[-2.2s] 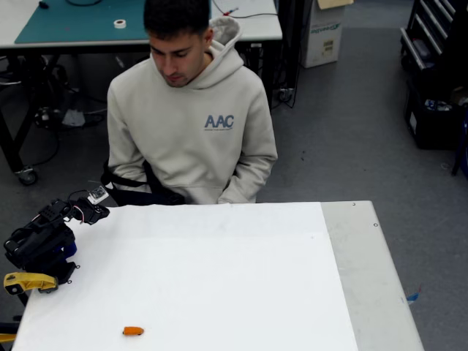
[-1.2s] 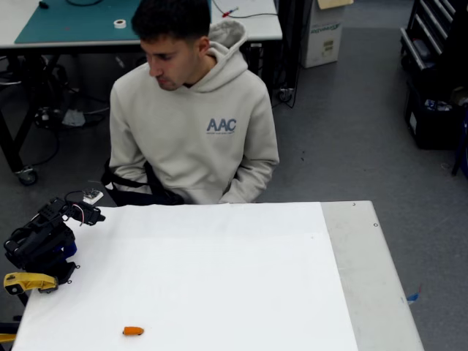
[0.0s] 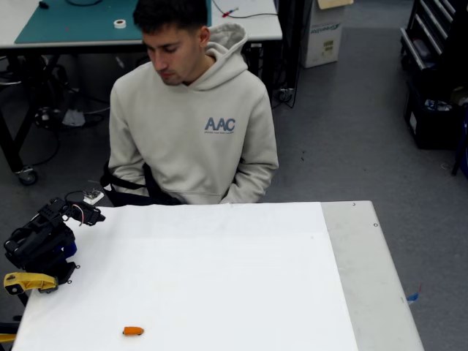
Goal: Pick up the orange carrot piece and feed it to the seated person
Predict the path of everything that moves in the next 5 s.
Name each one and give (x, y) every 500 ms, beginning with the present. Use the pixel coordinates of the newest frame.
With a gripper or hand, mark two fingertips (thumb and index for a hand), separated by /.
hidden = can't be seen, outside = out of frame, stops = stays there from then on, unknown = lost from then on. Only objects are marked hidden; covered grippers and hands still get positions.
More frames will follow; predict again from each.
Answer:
hand (seated person) on the right: outside outside (201, 94)/(169, 99) (203, 69)/(159, 70) (200, 67)/(162, 69) outside outside outside outside (182, 109)/(169, 110) outside
gripper: (105, 218)/(105, 218) (106, 215)/(106, 215) (123, 213)/(123, 213) (140, 242)/(140, 242) (135, 266)/(135, 266) (129, 283)/(129, 283) (143, 299)/(143, 299) (137, 319)/(137, 319) (132, 330)/(132, 330) (128, 322)/(128, 322) (129, 322)/(129, 322)

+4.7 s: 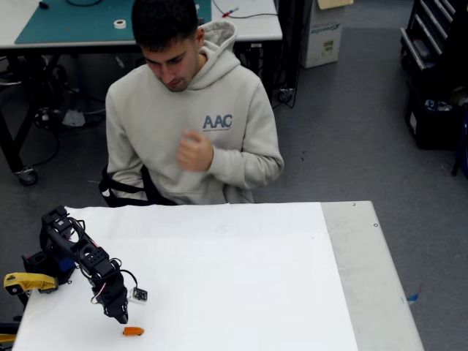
orange carrot piece: (133, 331) (133, 331) (133, 331) (133, 331) (134, 328) (134, 326) (135, 318) (135, 297) (145, 257) (147, 207) (124, 150)
gripper: (129, 322)/(128, 322) (131, 322)/(130, 326) (132, 322)/(127, 337) (131, 327)/(127, 342) (131, 330)/(129, 339) (131, 329)/(130, 332) (130, 317)/(130, 320) (124, 292)/(124, 295) (134, 263)/(135, 265) (143, 211)/(144, 214) (121, 154)/(121, 156)

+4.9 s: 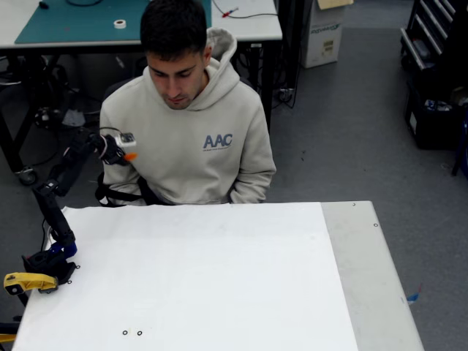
orange carrot piece: (128, 156) (109, 126) (104, 116) (102, 110) (98, 102) (109, 103) (122, 105) (124, 102) (127, 102) (131, 102) (132, 101)
gripper: (126, 165)/(127, 167) (107, 124)/(108, 127) (107, 112)/(107, 115) (102, 101)/(102, 104) (101, 97)/(101, 100) (115, 103)/(115, 106) (126, 99)/(126, 102) (129, 98)/(129, 101) (134, 100)/(134, 103) (135, 97)/(135, 99) (136, 96)/(137, 99)

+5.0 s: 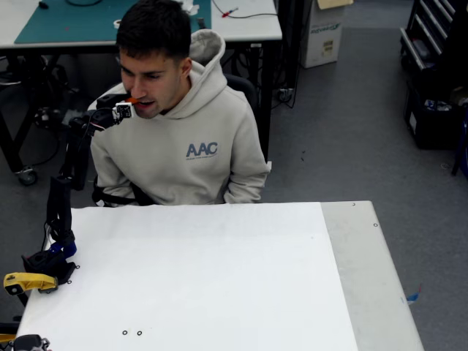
orange carrot piece: (132, 101) (131, 100) (131, 101) (133, 101) (136, 102) (142, 101) (149, 95) stops
hand (operator) on the left: outside (24, 347)/(46, 339) (18, 349)/(43, 342) (14, 348)/(39, 340) (5, 349)/(29, 343) outside outside outside outside outside outside
gripper: (136, 96)/(137, 99) (137, 97)/(137, 99) (136, 96)/(137, 99) (138, 97)/(138, 100) (136, 97)/(139, 120) (123, 90)/(131, 116) (107, 84)/(119, 109) (89, 81)/(106, 104) (90, 80)/(92, 81) (94, 81)/(94, 81) (104, 115)/(104, 115)

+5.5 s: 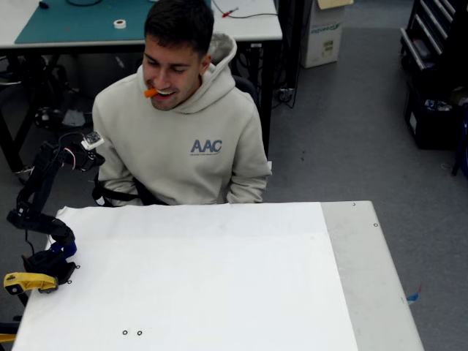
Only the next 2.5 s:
gripper: (104, 162)/(104, 162) (99, 194)/(99, 194) (99, 197)/(99, 197) (99, 213)/(99, 213) (99, 213)/(99, 213) unknown

